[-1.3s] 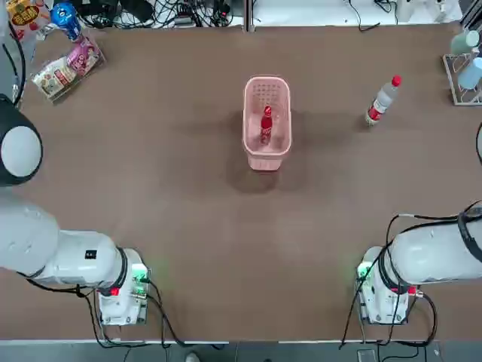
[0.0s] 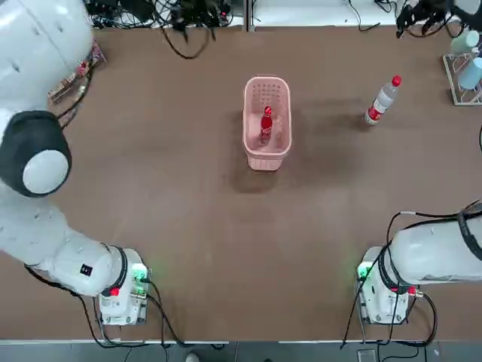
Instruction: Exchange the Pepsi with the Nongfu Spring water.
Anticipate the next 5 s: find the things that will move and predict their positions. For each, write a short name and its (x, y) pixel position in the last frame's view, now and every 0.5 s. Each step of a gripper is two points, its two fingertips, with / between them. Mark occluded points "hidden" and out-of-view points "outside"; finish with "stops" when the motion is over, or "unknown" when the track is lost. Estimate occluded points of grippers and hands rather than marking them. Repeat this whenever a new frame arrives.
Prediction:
small red cola bottle: (267, 126) (267, 126) (267, 126) (267, 126) (267, 126) (266, 125) (263, 108) (230, 59) (163, 38) (137, 67) (138, 82)
clear red-capped water bottle: (382, 102) (382, 102) (382, 102) (382, 102) (382, 102) (382, 102) (382, 102) (374, 87) (346, 72) (305, 75) (291, 90)
left gripper: (187, 43)/(215, 40) (231, 90)/(256, 88) (255, 113)/(276, 112) (258, 116)/(277, 116) (261, 116)/(274, 116) (262, 115)/(272, 114) (258, 96)/(268, 95) (222, 42)/(234, 40) (152, 18)/(164, 15) (125, 50)/(136, 46) (126, 67)/(137, 63)
right gripper: (398, 38)/(423, 35) (391, 63)/(414, 60) (386, 77)/(407, 76) (384, 84)/(402, 84) (385, 87)/(398, 88) (387, 86)/(396, 89) (387, 85)/(396, 89) (379, 66)/(391, 69) (348, 50)/(361, 52) (304, 50)/(318, 51) (289, 68)/(302, 69)

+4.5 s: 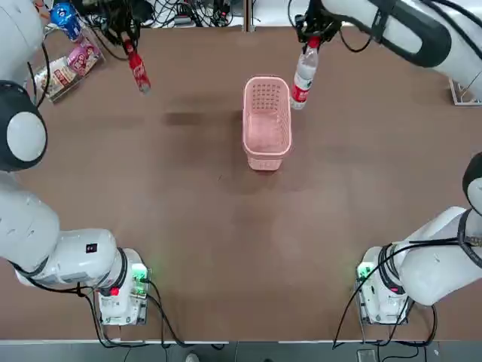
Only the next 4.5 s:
small red cola bottle: (137, 67) (138, 82) (139, 97) (140, 112) stops
clear red-capped water bottle: (305, 75) (291, 90) (277, 106) (264, 121) stops
left gripper: (125, 50)/(136, 46) (126, 67)/(137, 63) (127, 83)/(138, 80) (128, 100)/(139, 97) (121, 85)/(137, 81) (115, 72)/(136, 69) outside outside outside outside
right gripper: (304, 50)/(318, 51) (289, 68)/(302, 69) (274, 87)/(286, 87) (258, 106)/(270, 106) (256, 104)/(273, 103) (260, 90)/(282, 90) (283, 42)/(308, 45) outside outside outside

